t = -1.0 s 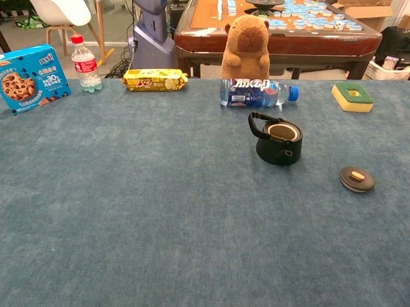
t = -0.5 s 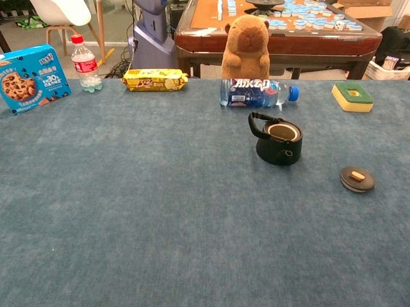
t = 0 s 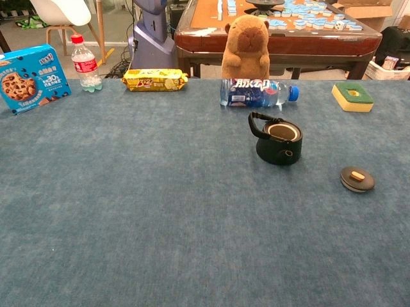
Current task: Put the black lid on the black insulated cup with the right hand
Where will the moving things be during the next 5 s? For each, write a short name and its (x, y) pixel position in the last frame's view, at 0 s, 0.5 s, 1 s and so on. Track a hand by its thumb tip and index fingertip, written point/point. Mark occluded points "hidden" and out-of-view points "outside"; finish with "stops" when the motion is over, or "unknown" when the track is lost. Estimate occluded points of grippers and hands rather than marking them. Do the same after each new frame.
five-fingered robot hand: outside outside outside outside (409, 173)/(402, 140) (407, 175)/(386, 142) (388, 184)/(368, 151) (378, 189)/(359, 156) (372, 193)/(353, 161) (367, 195)/(350, 165) (367, 196)/(351, 166)

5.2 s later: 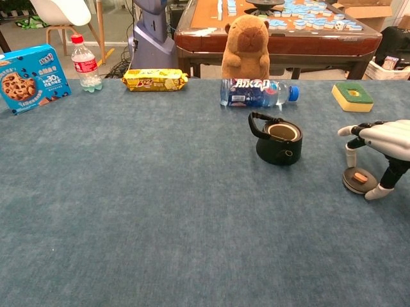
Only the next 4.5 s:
black round lid with wooden knob: (360, 180) (358, 168) (349, 146) (322, 128) (301, 122) (288, 122) (284, 127) (283, 132) stops
five-fingered robot hand: (367, 196)/(352, 166) (365, 183)/(349, 154) (356, 161)/(341, 132) (328, 141)/(316, 116) (306, 134)/(296, 110) (293, 135)/(283, 110) (290, 137)/(279, 110) (298, 129)/(283, 99) outside outside

